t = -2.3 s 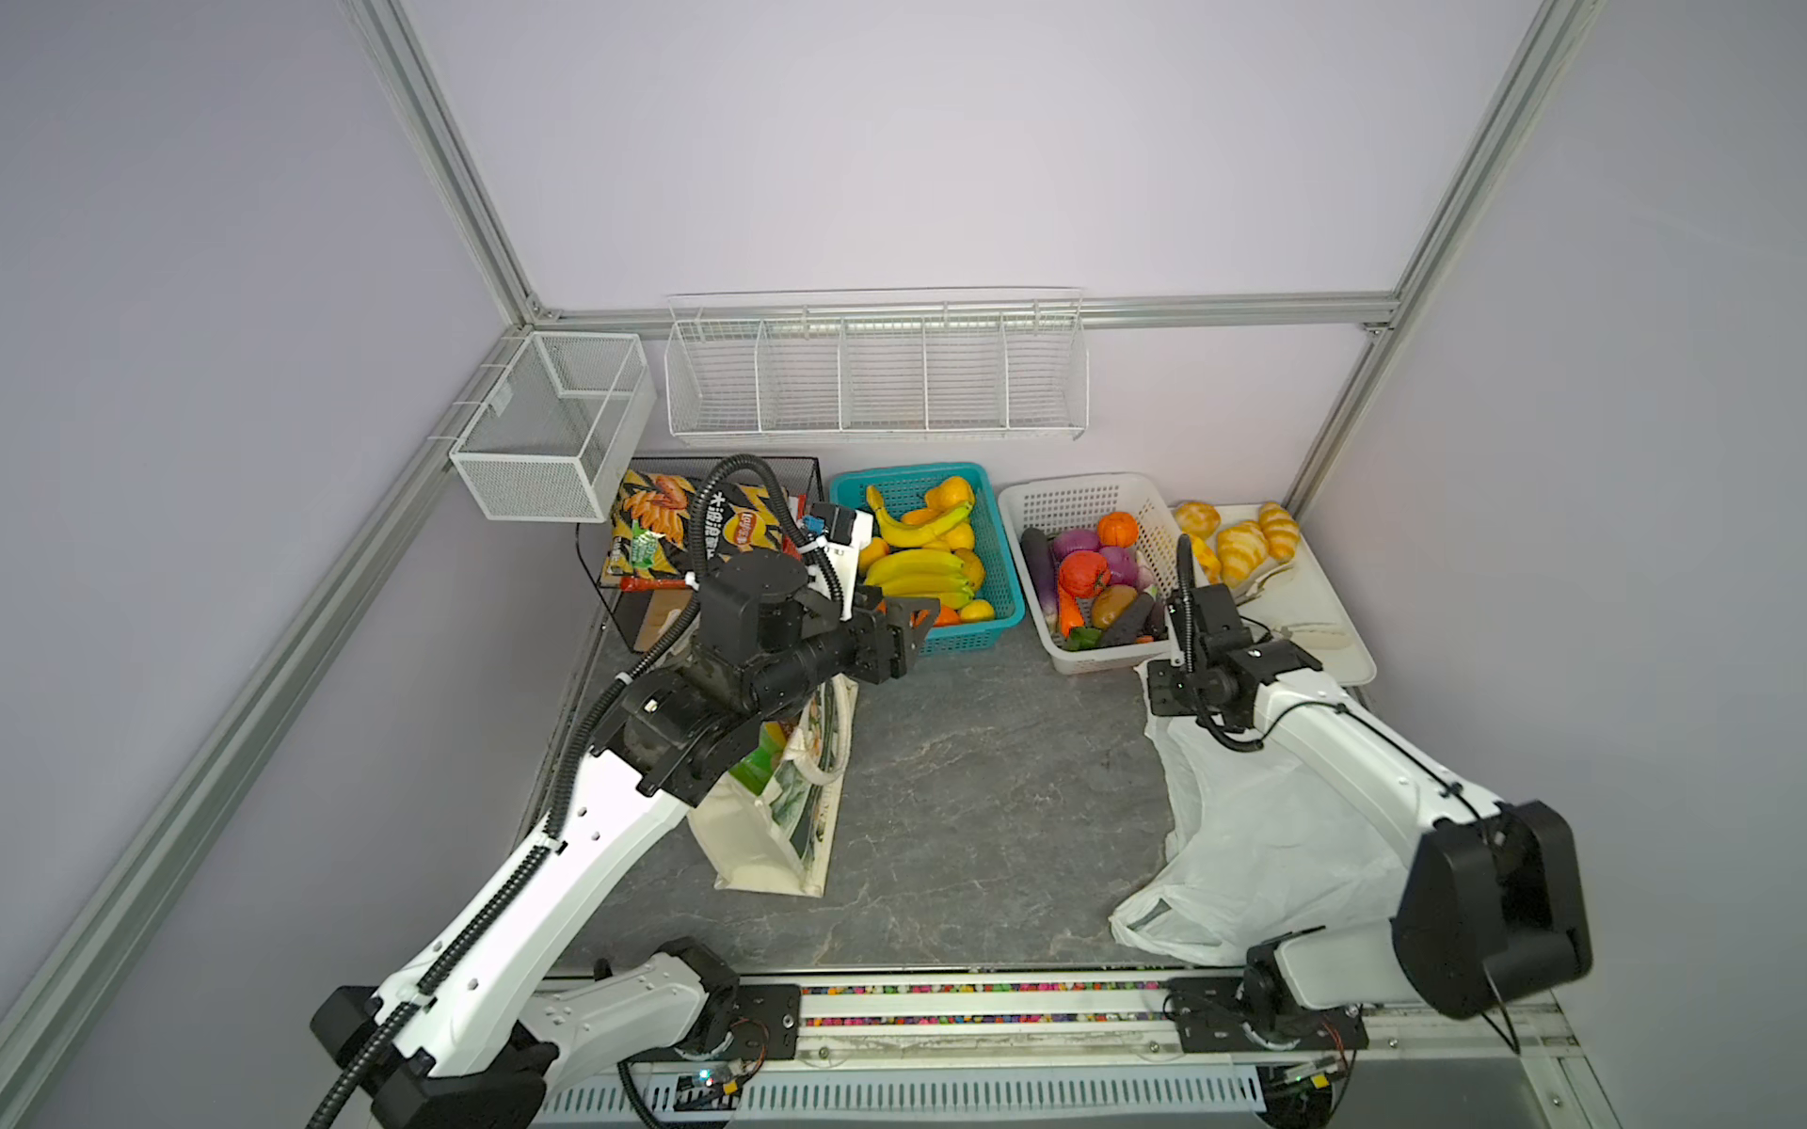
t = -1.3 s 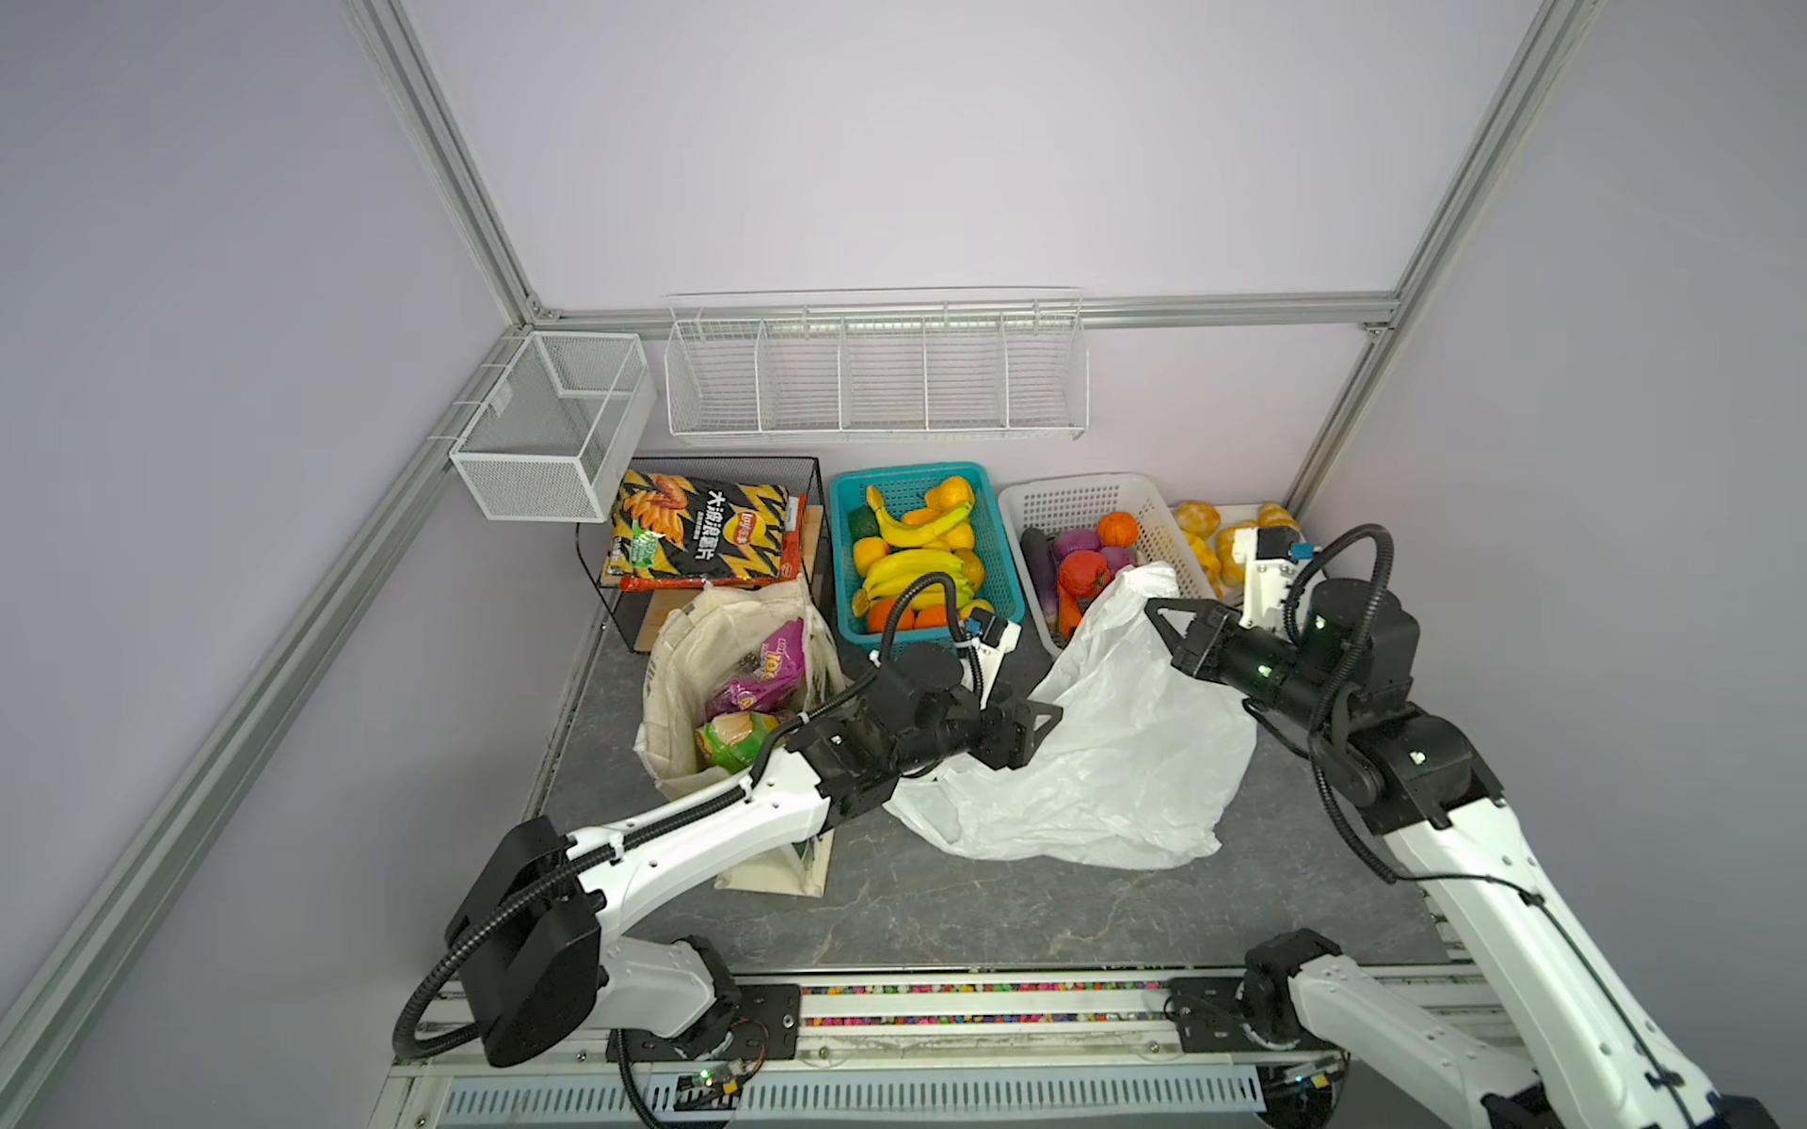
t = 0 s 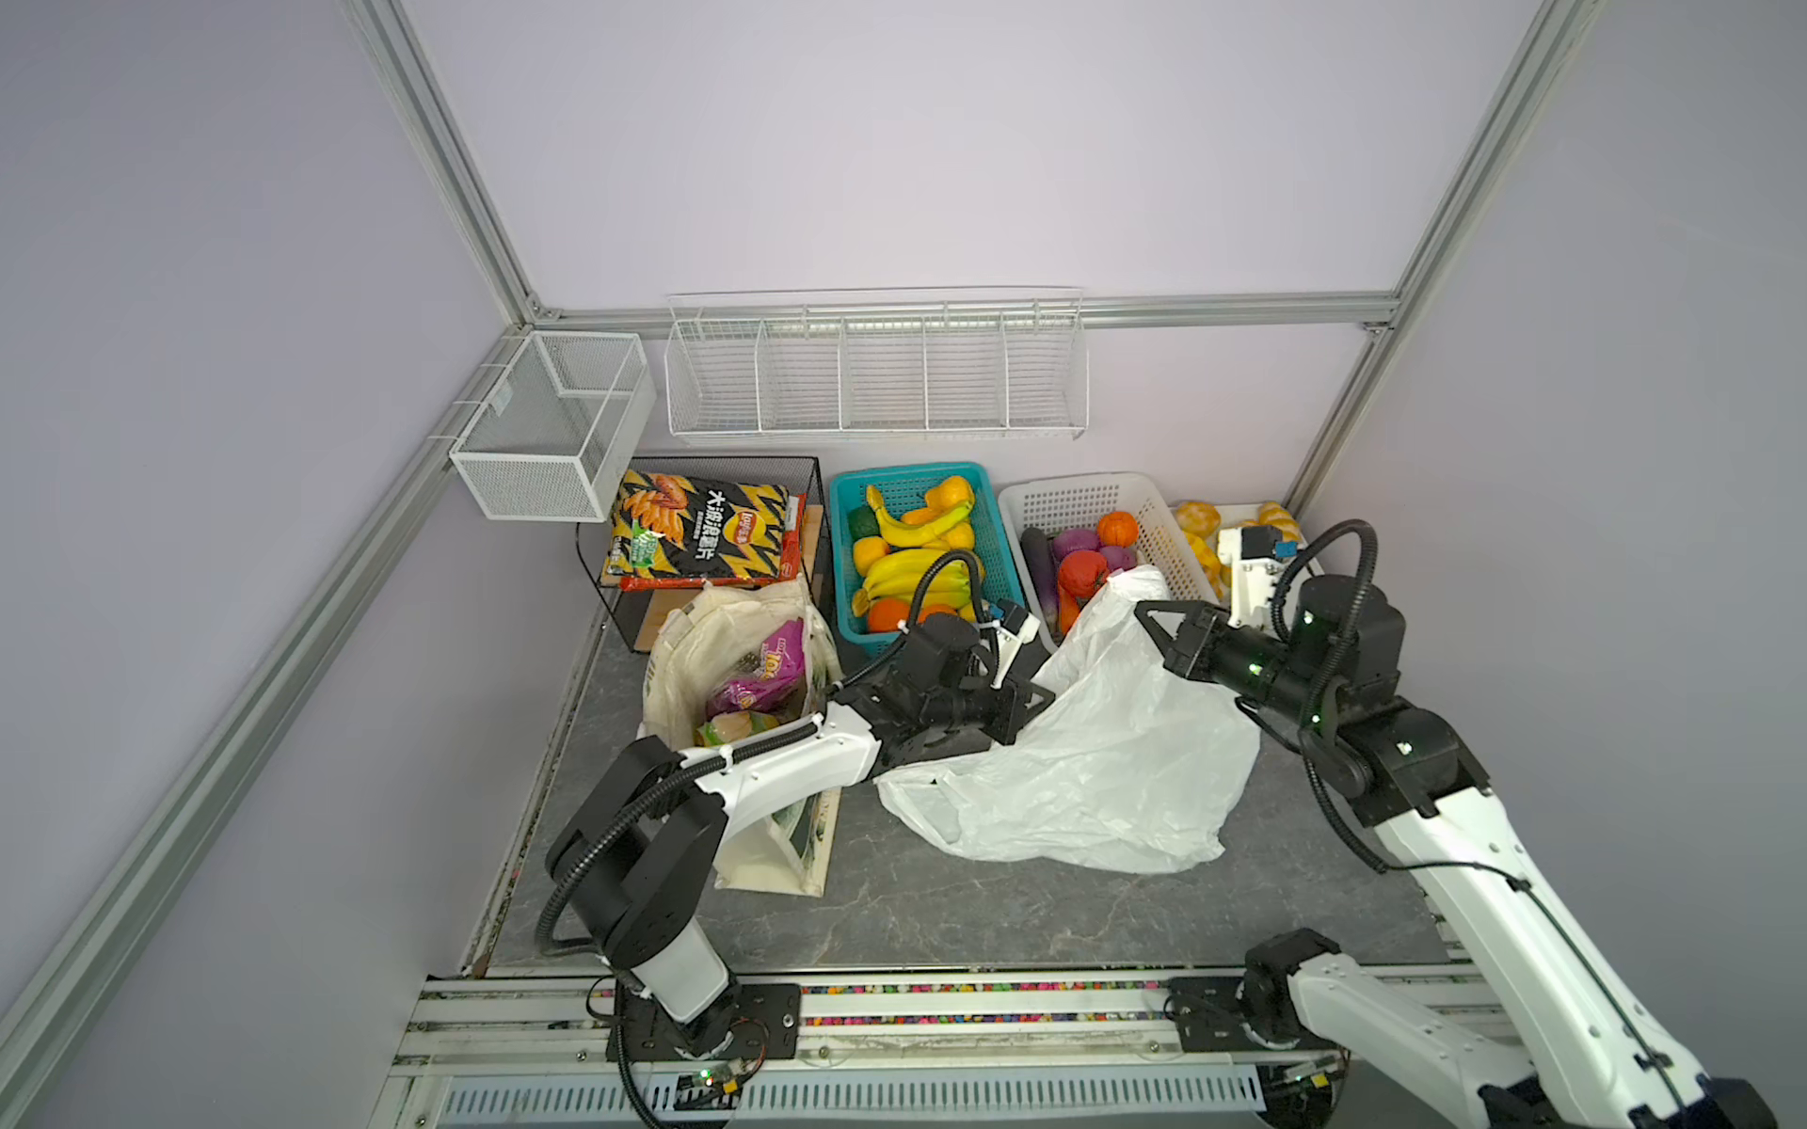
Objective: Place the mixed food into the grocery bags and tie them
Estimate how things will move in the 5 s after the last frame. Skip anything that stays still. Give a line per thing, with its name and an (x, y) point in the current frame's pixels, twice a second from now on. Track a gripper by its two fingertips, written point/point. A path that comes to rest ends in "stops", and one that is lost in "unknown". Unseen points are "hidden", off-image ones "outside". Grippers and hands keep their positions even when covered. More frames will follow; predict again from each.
white plastic bag: (1104, 754) (1020, 695) (957, 662) (947, 687) (948, 702) stops
robot's left gripper: (1050, 697)/(1054, 700) (1009, 672)/(1011, 674) (916, 655)/(919, 655) (927, 663)/(930, 663) (874, 639)/(877, 639) (900, 687)/(903, 686) (893, 652)/(895, 651) (895, 644)/(897, 643) stops
robot's right gripper: (1136, 607)/(1138, 607) (1092, 602)/(1115, 604) (1022, 670)/(1059, 648) (970, 678)/(1014, 657) (1065, 668)/(1078, 666) (1015, 698)/(1045, 684) (1089, 653)/(1144, 634) (1085, 553)/(1140, 545) (1061, 567)/(1108, 550) (1054, 585)/(1100, 562) (1068, 580)/(1107, 564)

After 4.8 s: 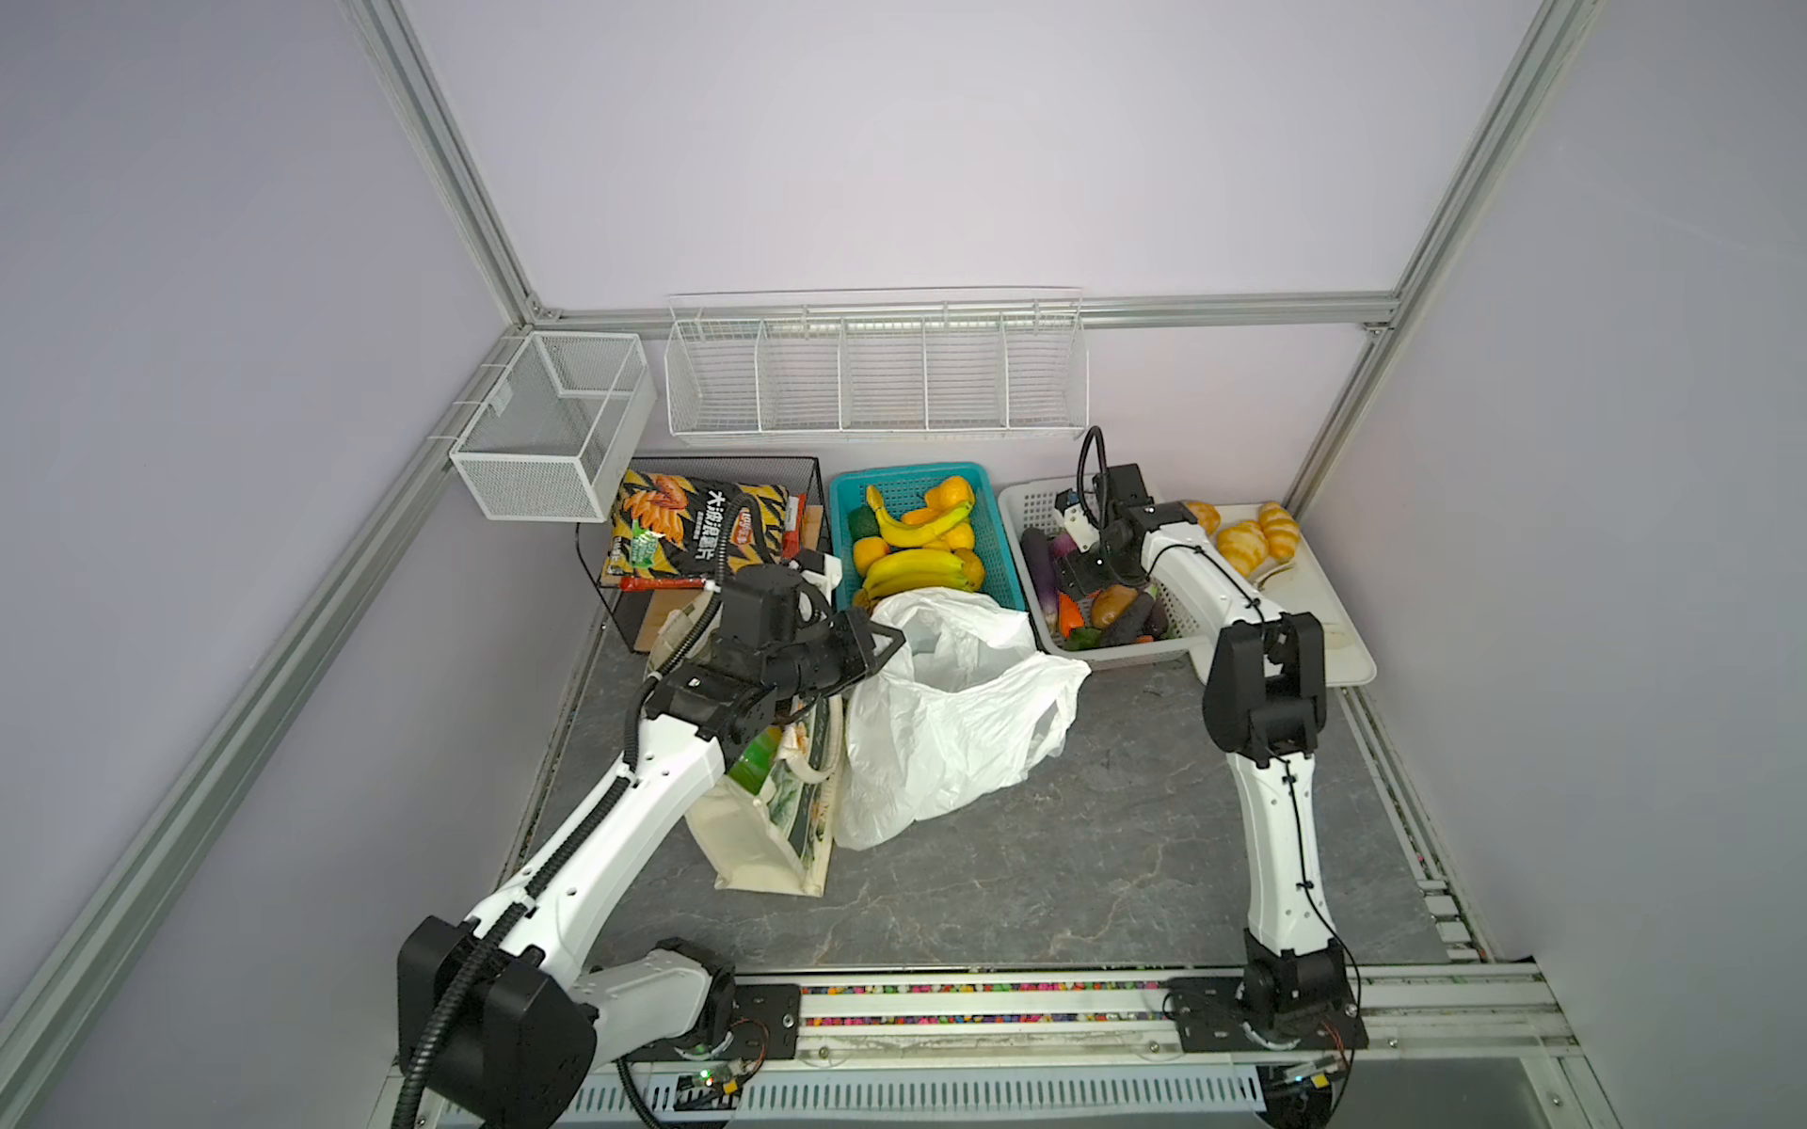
white plastic bag: (949, 714) (952, 714) (953, 714) (980, 723) (1004, 736) (977, 745) (960, 731) stops
red tomato: (1081, 573) (1112, 587) hidden hidden (1034, 711) (1002, 742) hidden hidden hidden hidden hidden
robot's left gripper: (899, 639)/(902, 637) (905, 641)/(907, 639) (912, 639)/(914, 637) (951, 658)/(953, 657) (994, 664)/(995, 662) (977, 667)/(978, 665) (914, 653)/(915, 652) (908, 653)/(908, 652) (937, 643)/(938, 642) stops
robot's right gripper: (1061, 584)/(1098, 566) (1089, 597)/(1134, 589) (1055, 736)/(1092, 722) (998, 716)/(1022, 692) (1022, 730)/(1057, 708) (1007, 735)/(1055, 706) (1064, 739)/(1110, 705) (1113, 609)/(1183, 606) (1109, 598)/(1173, 591) (1117, 591)/(1174, 586) (1093, 565)/(1144, 562)

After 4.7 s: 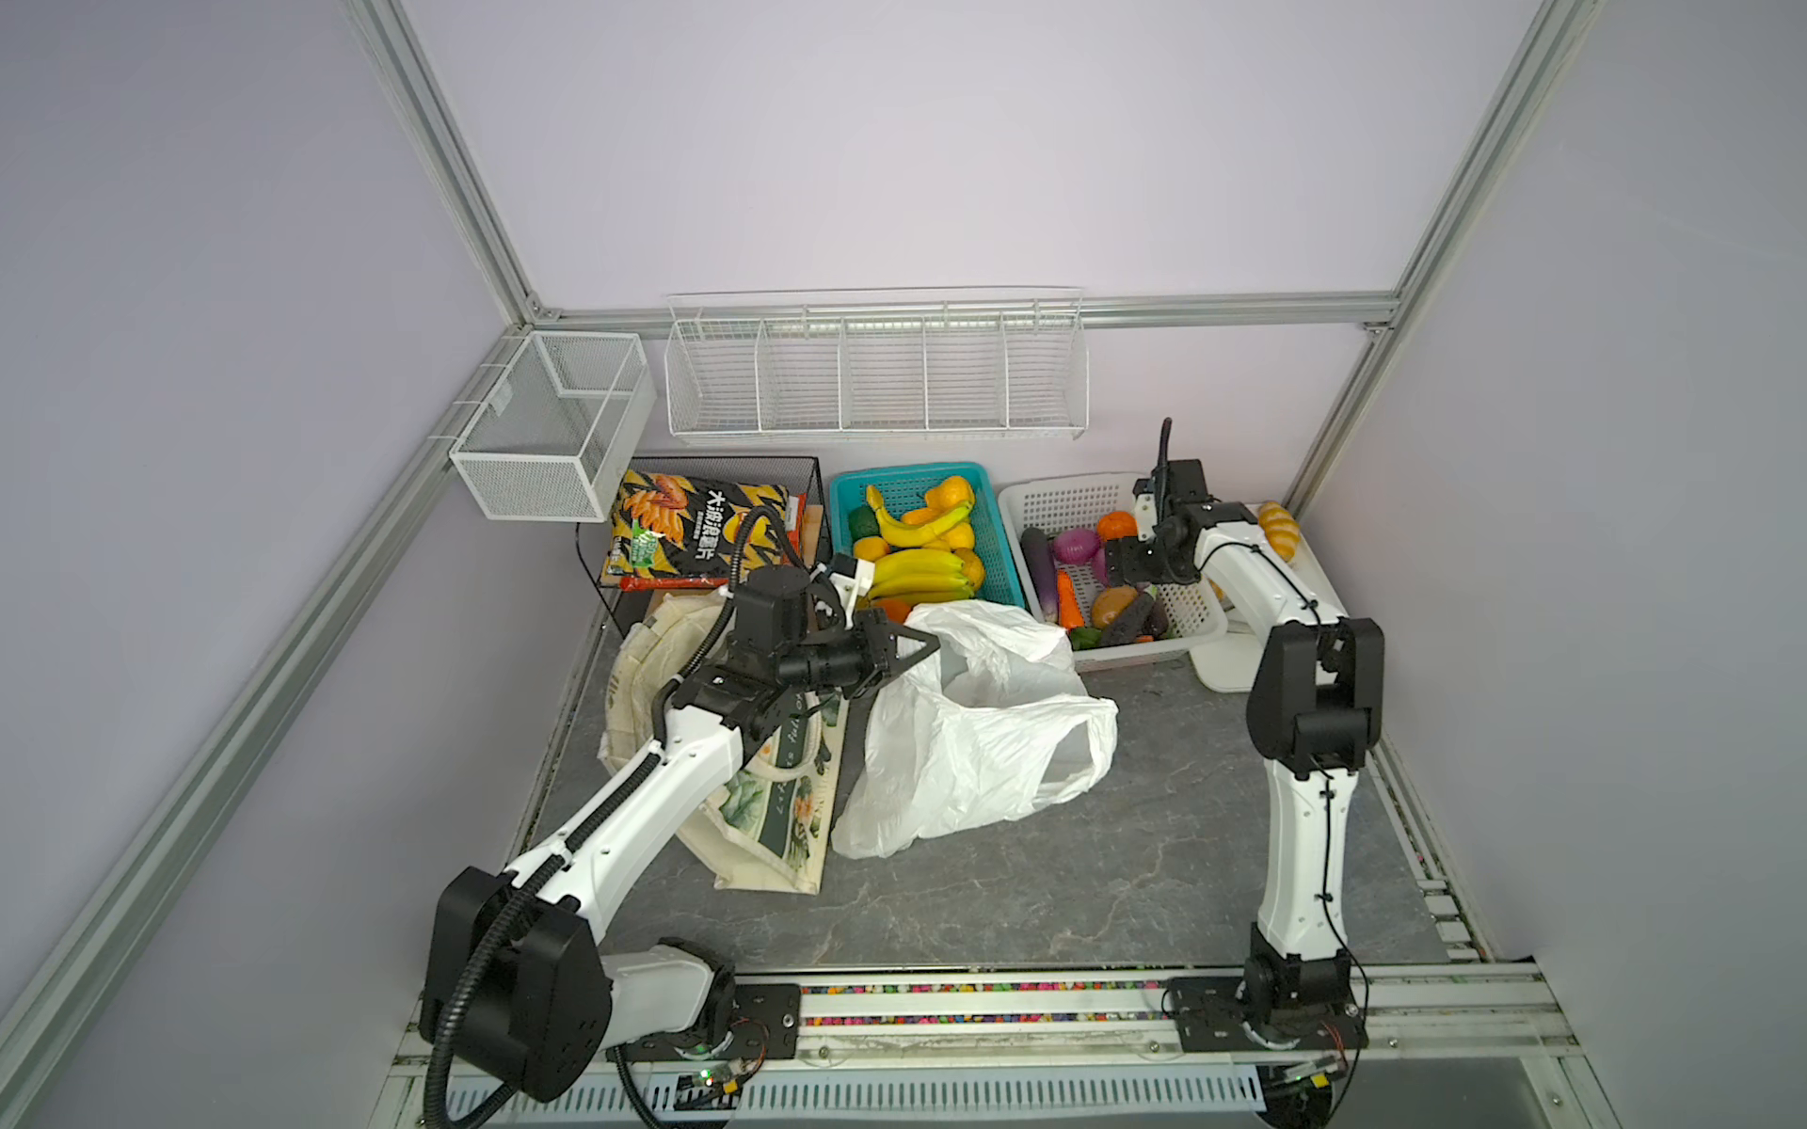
floral canvas tote bag: (726, 745) (726, 745) (726, 745) (726, 745) (724, 745) (694, 740) (656, 737) (625, 739) (607, 739) stops
purple onion: (1115, 564) (1114, 566) (1112, 567) (1121, 564) hidden (1033, 711) hidden hidden hidden hidden hidden
robot's right gripper: (1108, 572)/(1161, 570) (1087, 570)/(1140, 567) (1084, 572)/(1129, 569) (1093, 557)/(1136, 556) (1107, 673)/(1153, 673) (1038, 739)/(1072, 728) (987, 741)/(1021, 722) (982, 744)/(1028, 717) (1054, 706)/(1105, 676) (1108, 580)/(1172, 582) (1106, 607)/(1168, 602)

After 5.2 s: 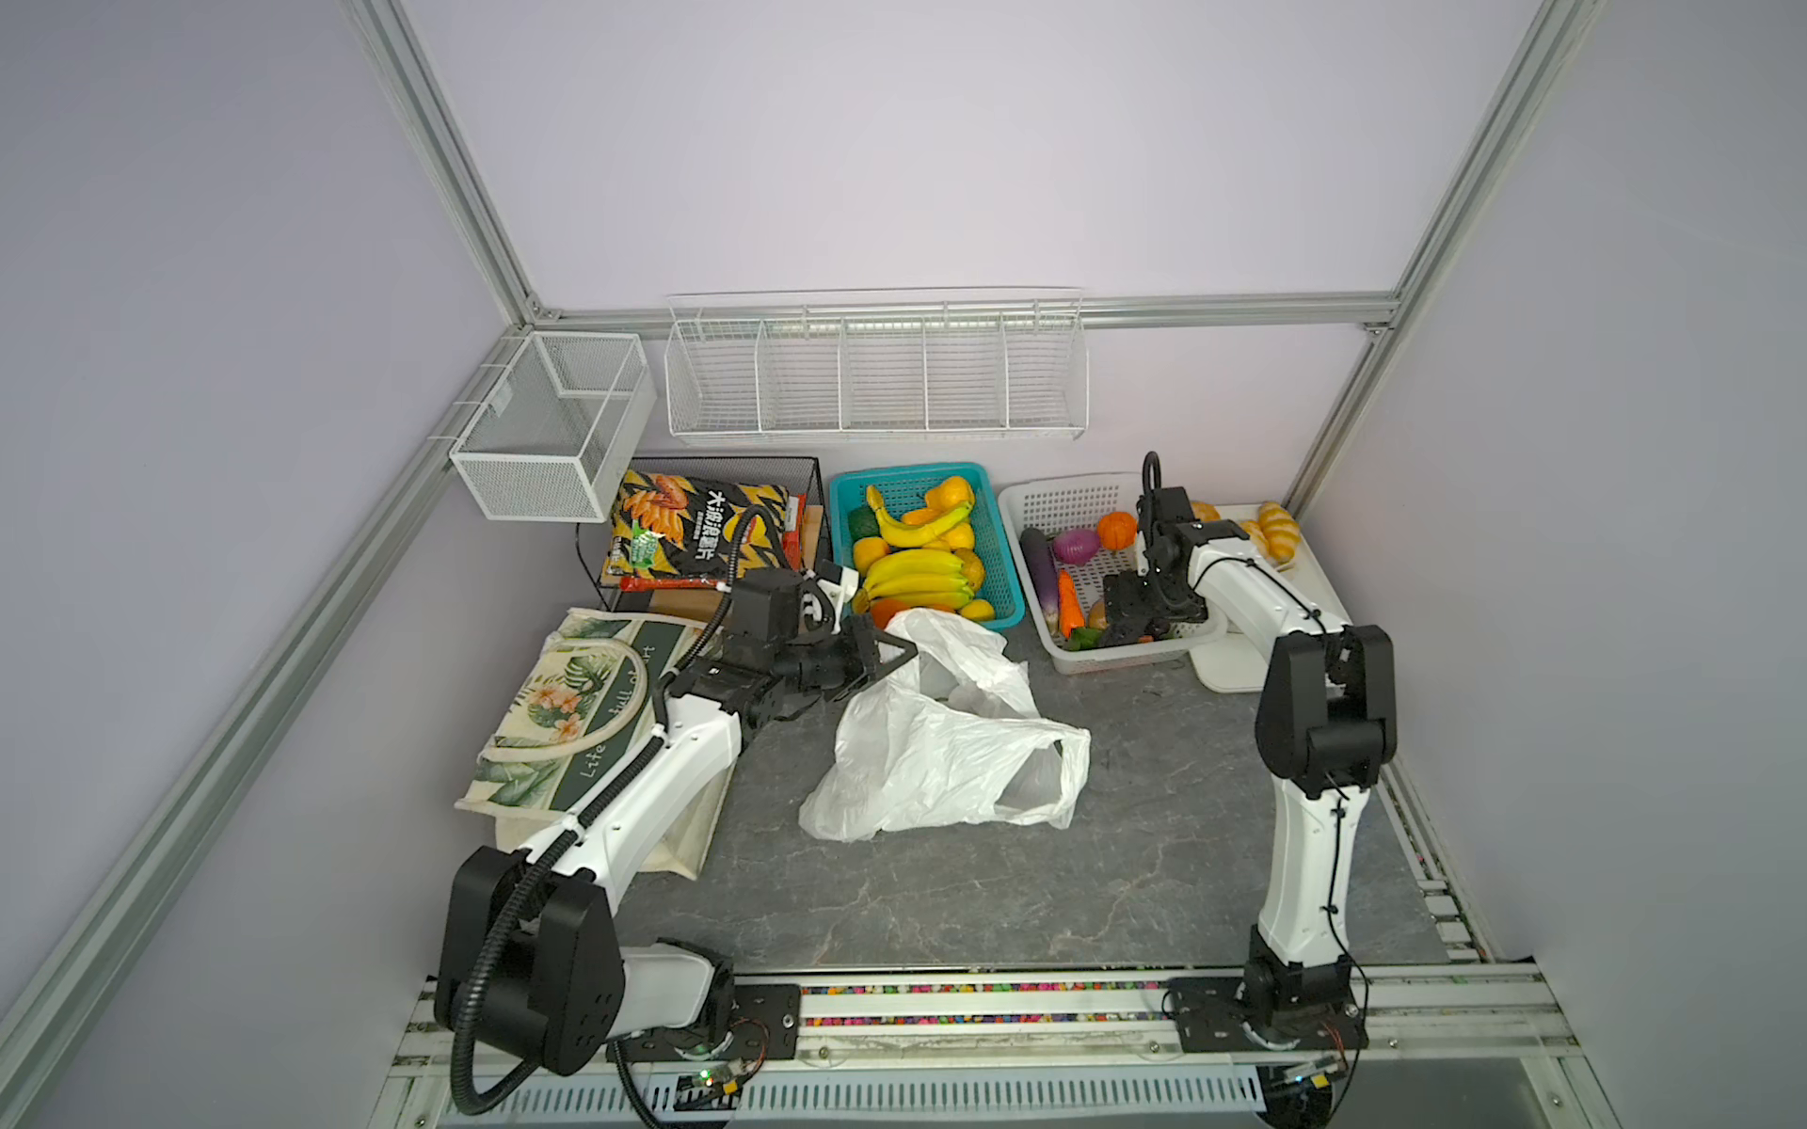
dark eggplant: (1126, 621) (1126, 615) (1126, 609) (1128, 604) (1131, 605) (1115, 669) (1057, 739) (1054, 783) (1027, 766) (977, 707) (983, 725)
robot's right gripper: (1112, 614)/(1172, 614) (1110, 603)/(1143, 611) (1115, 590)/(1135, 595) (1110, 590)/(1133, 597) (1132, 563)/(1145, 567) (1105, 661)/(1119, 661) (1027, 753)/(1037, 741) (1017, 758)/(1027, 741) (992, 765)/(1001, 748) (953, 715)/(973, 692) (989, 738)/(1026, 694)

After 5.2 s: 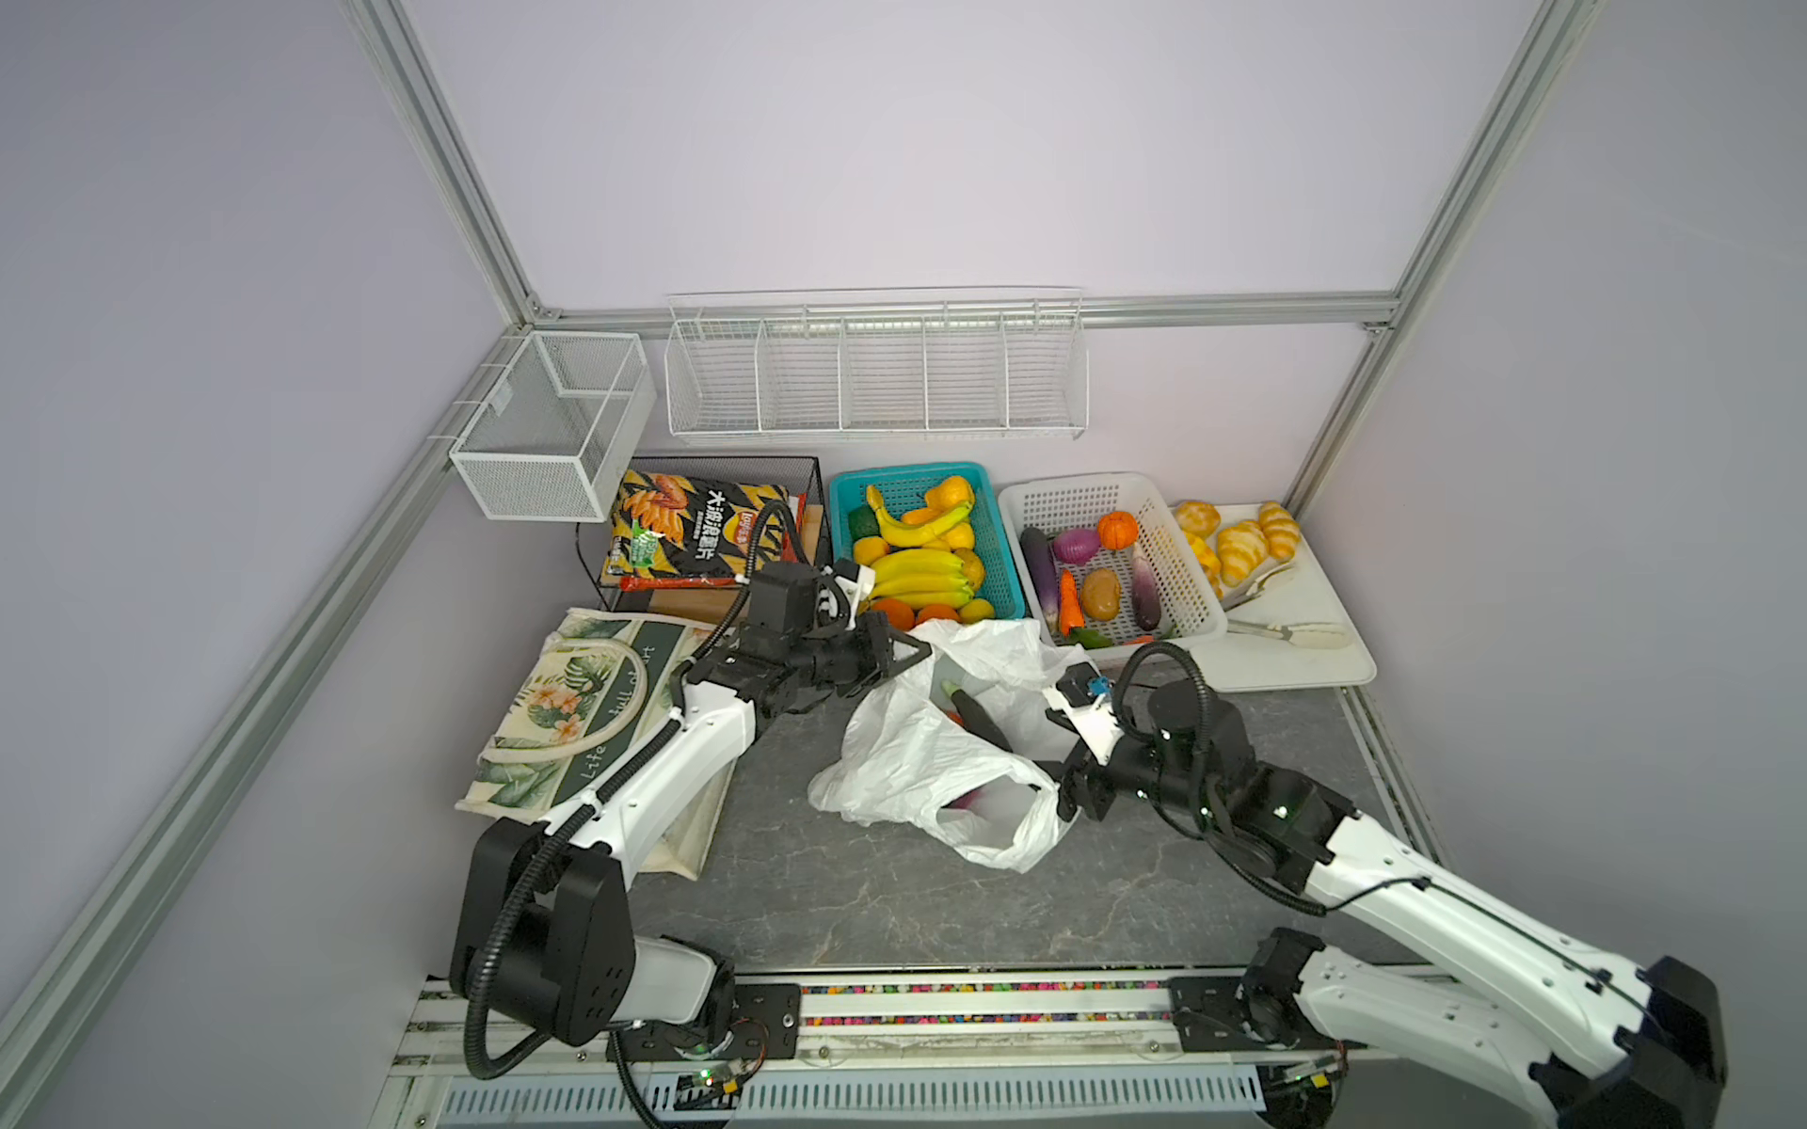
white plastic bag: (954, 742) (954, 740) (959, 737) (961, 737) (965, 739) (971, 745) (980, 752) (985, 753) (987, 745) (994, 718) (990, 705)
red tomato: (949, 725) hidden (963, 765) (963, 765) (963, 765) hidden hidden hidden hidden hidden hidden
robot's left gripper: (927, 651)/(928, 650) (927, 649)/(928, 647) (929, 640)/(931, 639) (930, 642)/(932, 640) (926, 637)/(932, 632) (894, 604)/(931, 618) (965, 715)/(996, 777) (986, 745)/(1009, 822) (1000, 773)/(1009, 802) (891, 586)/(894, 587) (850, 591)/(881, 587)
robot's right gripper: (1012, 764)/(1047, 715) (1005, 795)/(1034, 741) (1038, 801)/(1063, 749) (1044, 728)/(1100, 672) (1027, 665)/(1035, 657) (1050, 658)/(1052, 658) (1051, 665)/(1053, 664) (1047, 666)/(1049, 665) (1053, 663)/(1055, 662) (1148, 659)/(1151, 657) (1148, 643)/(1152, 642)

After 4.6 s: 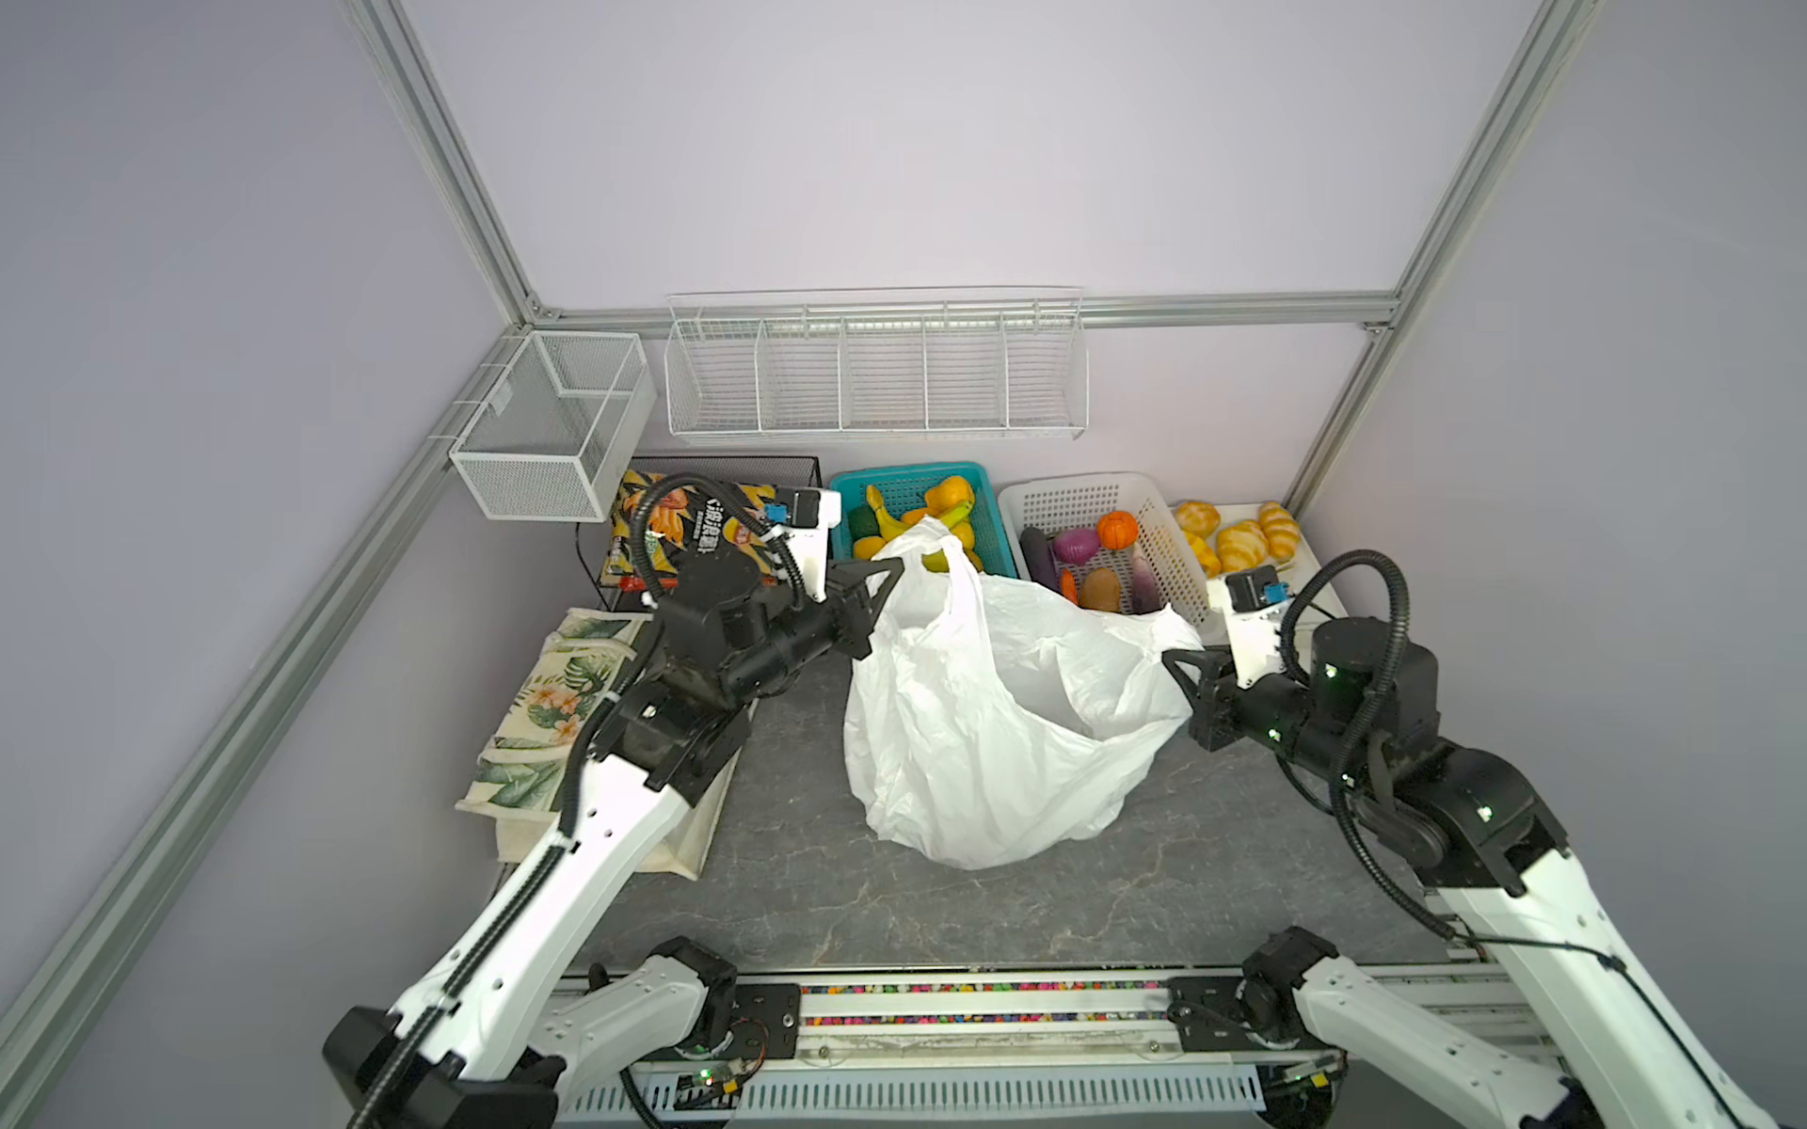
floral canvas tote bag: (607, 739) (607, 739) (607, 739) (608, 739) (610, 739) (614, 739) (622, 737) (632, 741) (677, 738) (704, 732) (795, 749)
purple snack packet: hidden hidden hidden hidden hidden hidden hidden hidden hidden (641, 677) (749, 695)
robot's left gripper: (897, 564)/(900, 565) (788, 599)/(833, 590) (701, 640)/(763, 630) (506, 702)/(577, 655) (482, 724)/(547, 672) (529, 689)/(581, 649) (556, 681)/(565, 674) (552, 704)/(555, 702) (574, 676)/(577, 674) (638, 619)/(642, 617) (824, 598)/(827, 598)
robot's right gripper: (1163, 654)/(1166, 653) (1141, 647)/(1145, 646) (1144, 640)/(1147, 639) (1145, 644)/(1149, 643) (1128, 645)/(1131, 644) stops

